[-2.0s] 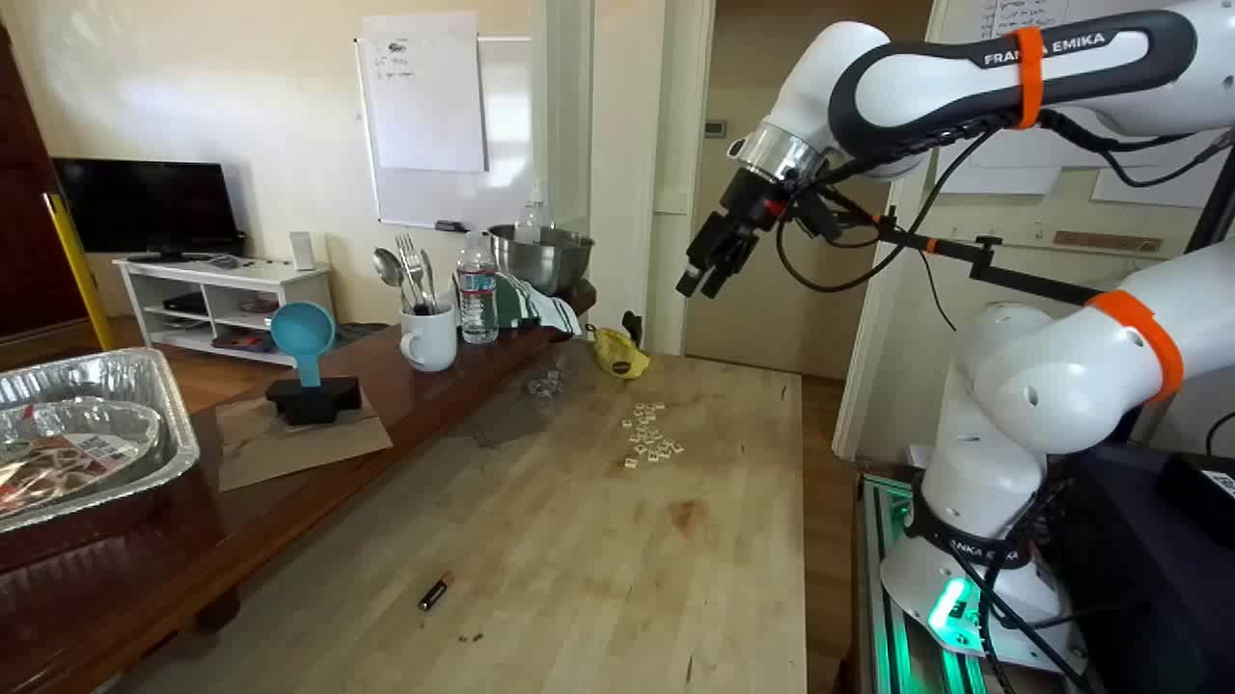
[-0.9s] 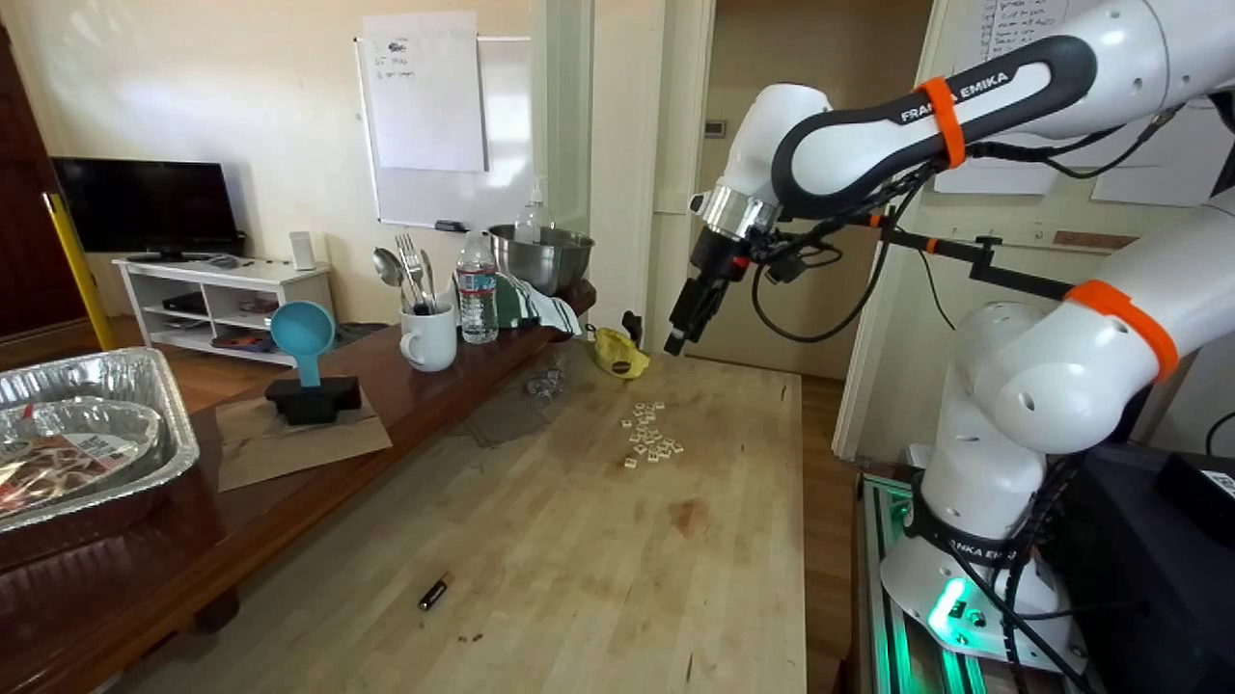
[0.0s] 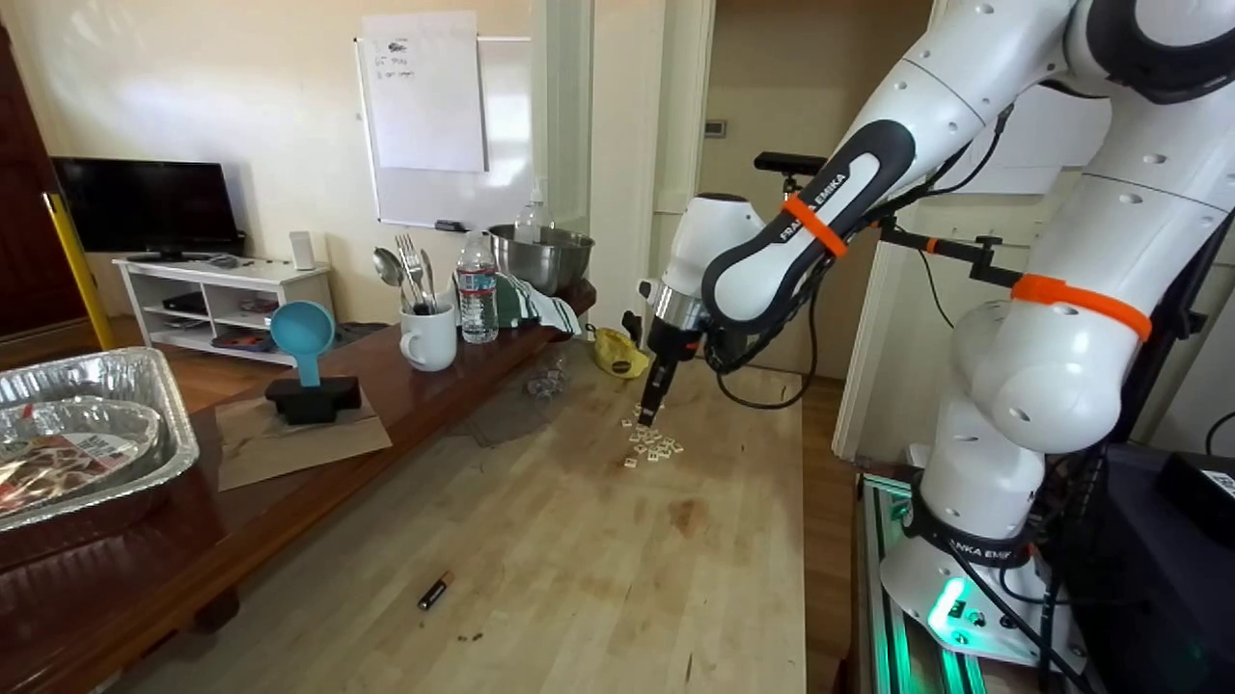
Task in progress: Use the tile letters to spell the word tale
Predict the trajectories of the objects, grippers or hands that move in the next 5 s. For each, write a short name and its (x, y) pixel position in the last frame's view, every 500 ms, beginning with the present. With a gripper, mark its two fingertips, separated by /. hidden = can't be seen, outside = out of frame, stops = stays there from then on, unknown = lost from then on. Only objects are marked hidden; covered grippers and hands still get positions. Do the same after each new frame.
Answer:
cream letter tile T: (631, 463) (631, 463) (631, 463) (623, 464) (616, 465) (609, 467) (606, 470) stops
gripper: (650, 410)/(645, 424) (649, 443)/(649, 443) (646, 455)/(646, 455) (636, 460)/(636, 461) (622, 461)/(622, 461) (613, 463)/(613, 463) (606, 471)/(606, 471) (599, 450)/(599, 450) (633, 431)/(633, 432) (648, 441)/(648, 441) (643, 444)/(643, 445)

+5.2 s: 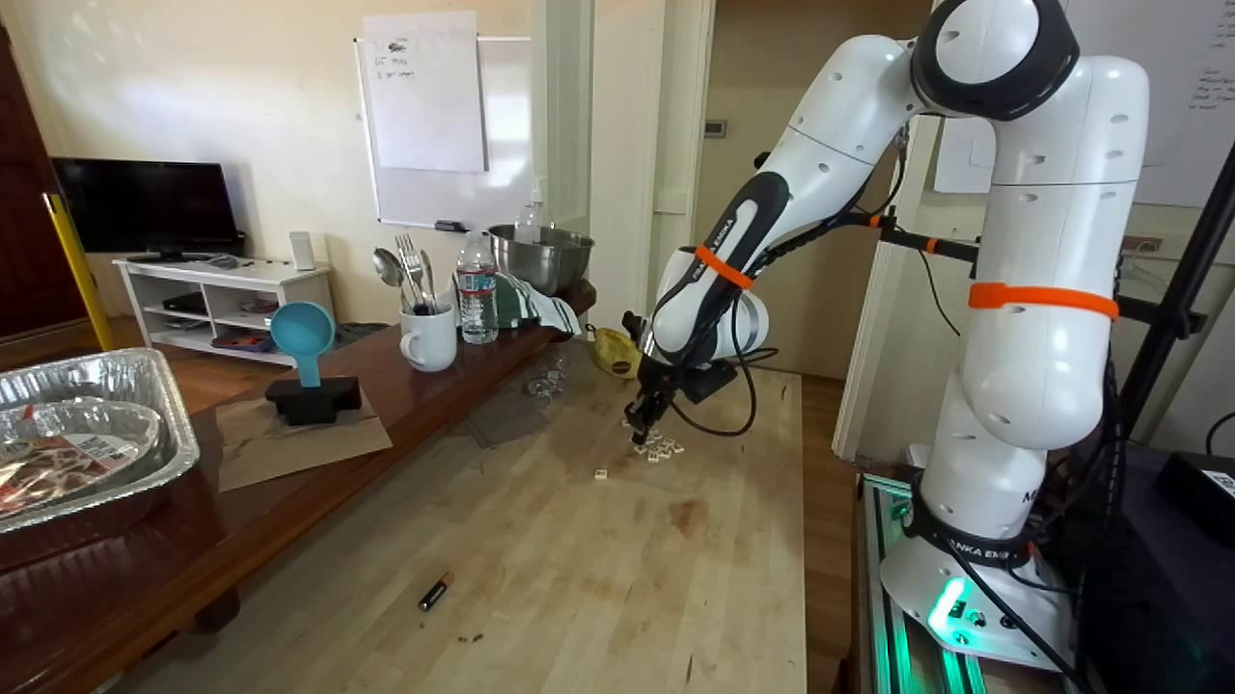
cream letter tile A: (641, 449) (637, 453) (633, 456) (626, 461) (619, 465) (619, 465) (619, 465) (618, 466) (613, 468) stops
gripper: (638, 442)/(638, 442) (635, 448)/(635, 448) (630, 451)/(629, 451) (618, 463)/(618, 464) (615, 454)/(615, 454) (618, 453)/(618, 454) (622, 460)/(622, 461) (620, 462)/(620, 462) (614, 463)/(614, 463) stops

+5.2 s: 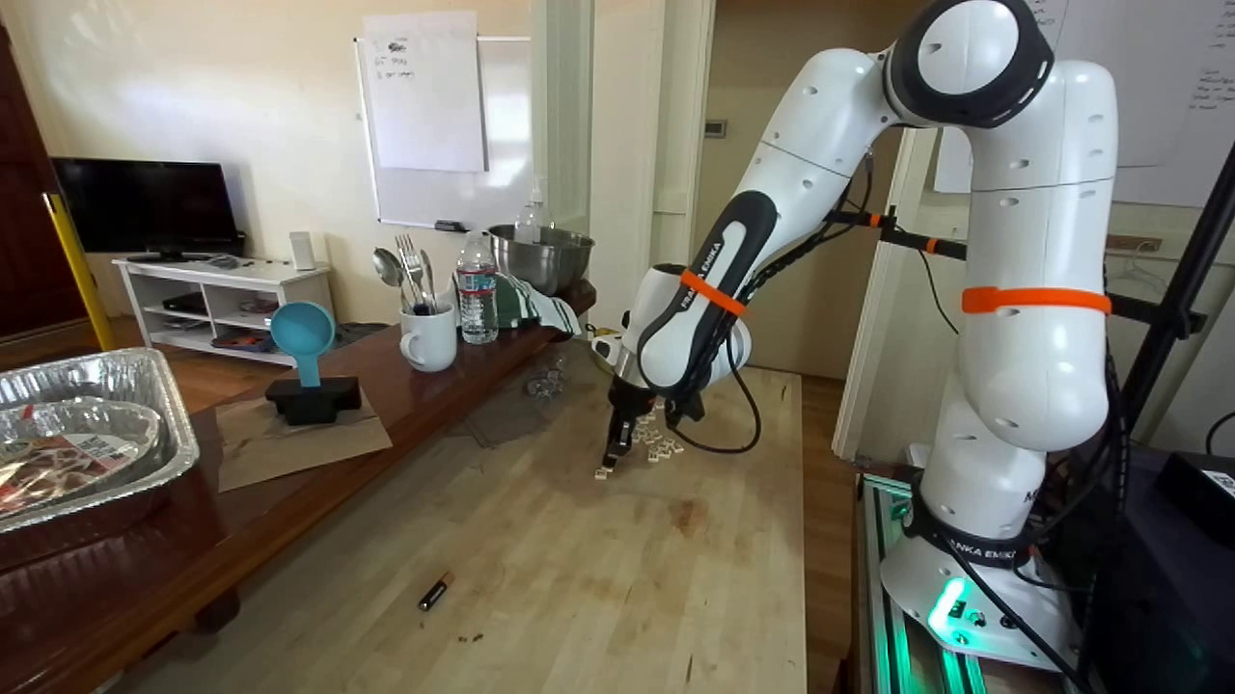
gripper: (608, 464)/(608, 464) (605, 464)/(605, 464) (604, 465)/(604, 465) (604, 461)/(604, 461) (599, 444)/(599, 445) (621, 435)/(621, 435) (642, 435)/(642, 435) (649, 430)/(649, 430) (647, 429)/(647, 430) stops

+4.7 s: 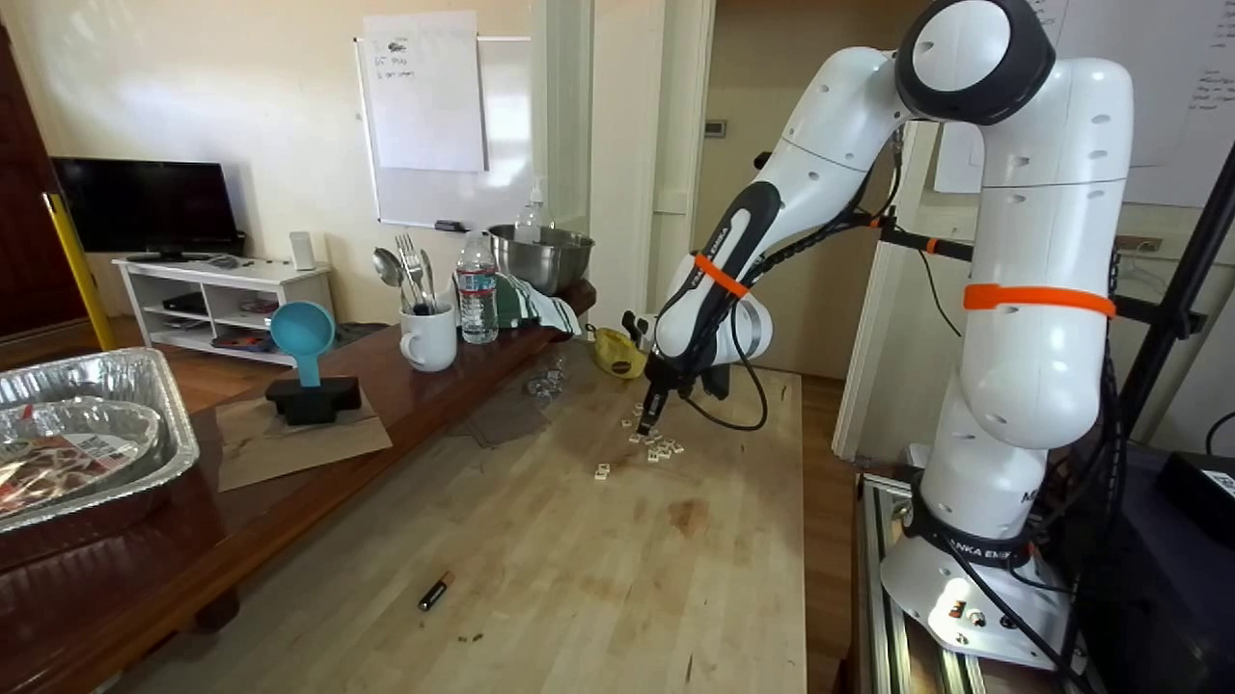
cream letter tile L: (645, 432) (643, 436) (642, 437) (638, 446) (628, 452) (617, 458) (613, 460) (611, 463) stops
gripper: (642, 433)/(642, 433) (642, 437)/(642, 437) (640, 438)/(640, 439) (634, 443)/(634, 443) (623, 446)/(623, 446) (612, 451)/(611, 451) (609, 453)/(609, 453) (607, 455)/(607, 455) (603, 458)/(603, 458) (599, 459)/(599, 459) (594, 449)/(594, 449)

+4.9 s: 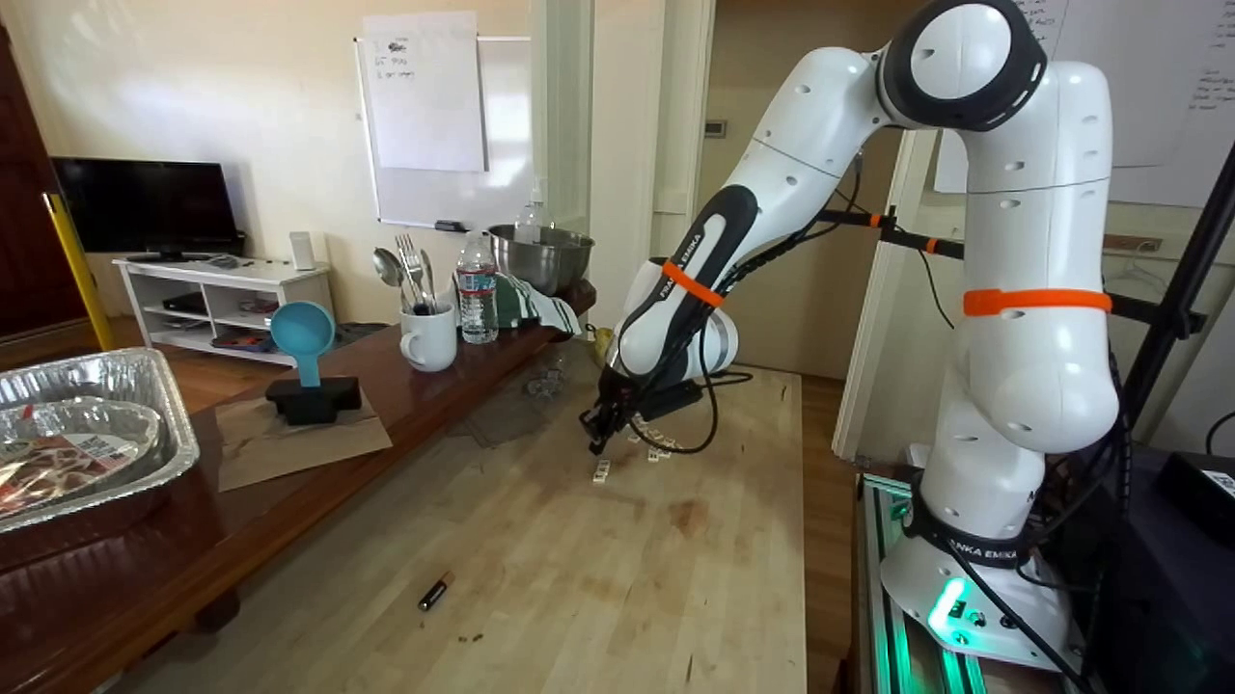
gripper: (595, 452)/(595, 452) (602, 443)/(601, 443) (637, 444)/(637, 444) (650, 438)/(650, 438) (659, 435)/(659, 435) (665, 439)/(665, 439) (664, 439)/(664, 439) (660, 440)/(659, 441) (657, 444)/(656, 444) (639, 442)/(639, 442) (634, 442)/(634, 442)

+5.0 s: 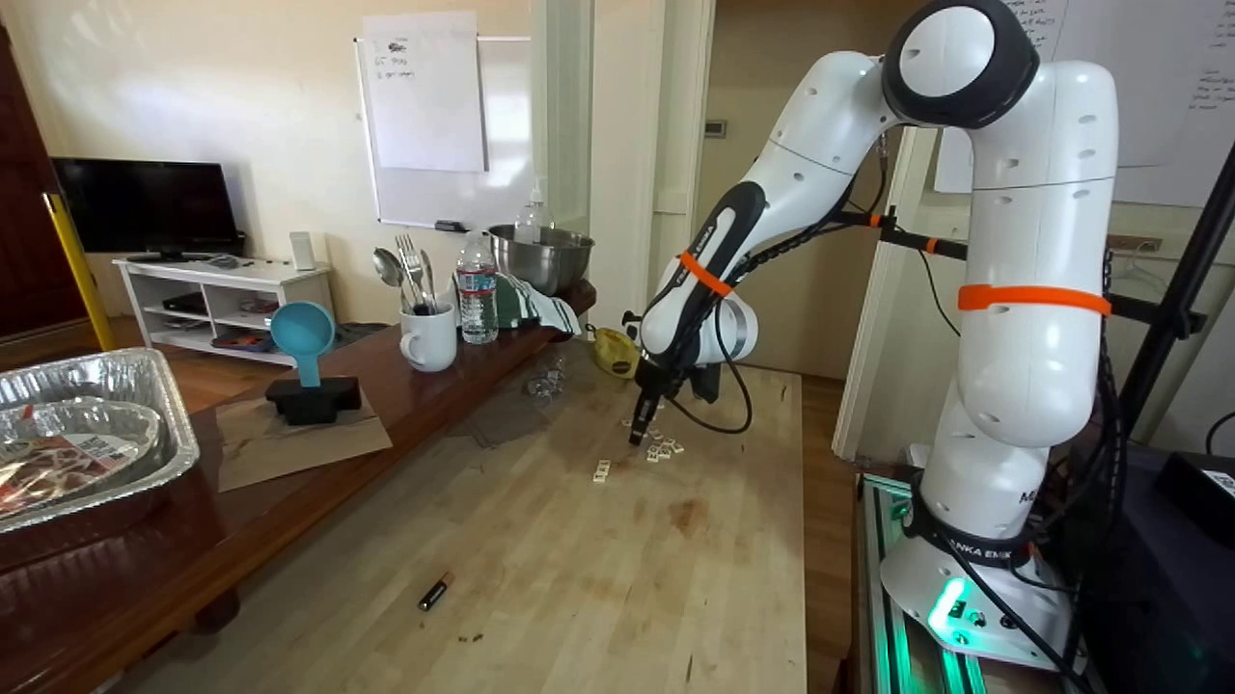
cream letter tile E: (648, 441) (648, 441) (648, 441) (648, 442) (648, 444) (641, 446) (634, 448) (625, 452) (617, 454) stops
gripper: (634, 442)/(634, 442) (643, 439)/(643, 439) (647, 439)/(647, 439) (653, 442)/(653, 442) (649, 442)/(649, 443) (640, 441)/(640, 441) (631, 442)/(631, 442) (622, 446)/(622, 446) (613, 450)/(613, 451) (606, 452)/(606, 452) (603, 453)/(603, 453)

